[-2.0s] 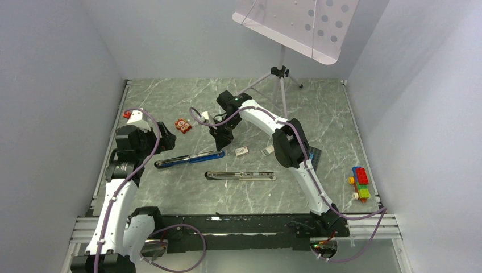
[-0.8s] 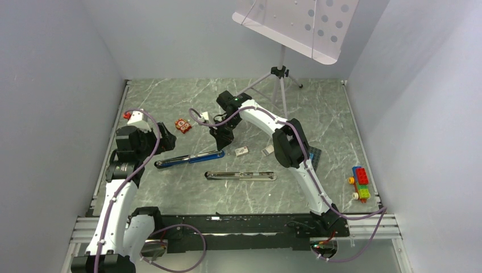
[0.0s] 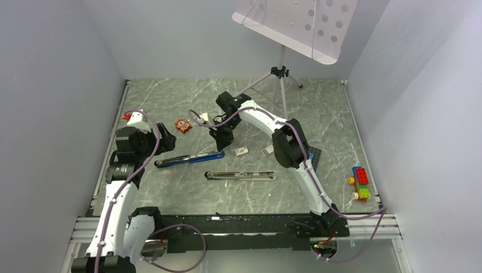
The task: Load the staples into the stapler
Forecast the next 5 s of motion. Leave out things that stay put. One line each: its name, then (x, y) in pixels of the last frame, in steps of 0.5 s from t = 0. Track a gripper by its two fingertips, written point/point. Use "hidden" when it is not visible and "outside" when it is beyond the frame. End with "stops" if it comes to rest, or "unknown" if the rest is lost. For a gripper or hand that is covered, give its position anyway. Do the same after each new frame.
robot's left gripper: (154, 142)/(174, 137) (154, 142)/(174, 137) (154, 142)/(174, 137) (154, 142)/(174, 137) (155, 142)/(175, 137) (155, 142)/(175, 137) (159, 140)/(178, 136) (168, 141)/(185, 136) stops
robot's right gripper: (218, 151)/(218, 150) (218, 152)/(218, 150) (218, 152)/(218, 150) (218, 153)/(218, 150) (218, 152)/(217, 150) (217, 148)/(217, 146) (215, 143)/(215, 141) (220, 138)/(220, 137) (221, 154)/(221, 152) (221, 148)/(221, 144) (215, 143)/(217, 141)

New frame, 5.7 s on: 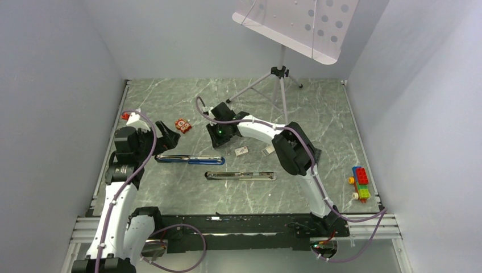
robot's left gripper: (160, 140)/(178, 134) (159, 141)/(178, 135) (157, 142)/(176, 136) (168, 141)/(184, 138) (175, 133)/(188, 130) (172, 135)/(186, 131) (171, 138)/(185, 134) (170, 139)/(185, 135) (175, 127)/(188, 129) (175, 107)/(176, 107) (186, 101)/(185, 102)
robot's right gripper: (214, 147)/(216, 146) (213, 150)/(215, 149) (214, 149)/(214, 149) (221, 142)/(221, 142) (215, 132)/(219, 129) (215, 144)/(220, 139) (216, 144)/(219, 140) (217, 143)/(218, 141) (220, 129)/(222, 128) (209, 104)/(210, 104) (204, 96)/(205, 96)

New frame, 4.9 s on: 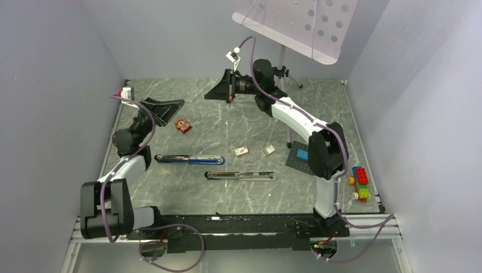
robot's left gripper: (184, 100)/(183, 102) (196, 95)/(195, 97) (201, 95)/(200, 96) (200, 94)/(199, 95) (201, 95)/(200, 95) (198, 95)/(197, 95) (193, 115)/(194, 115) (213, 151)/(214, 153) (216, 153)/(217, 155) stops
robot's right gripper: (205, 96)/(205, 96) (202, 97)/(202, 97) (201, 98)/(202, 98) (202, 99)/(202, 99) (202, 99)/(202, 99) (204, 98)/(205, 98) (230, 98)/(234, 96) (239, 117)/(243, 114) (246, 132)/(249, 127) (246, 140)/(247, 133) (244, 139)/(246, 133)

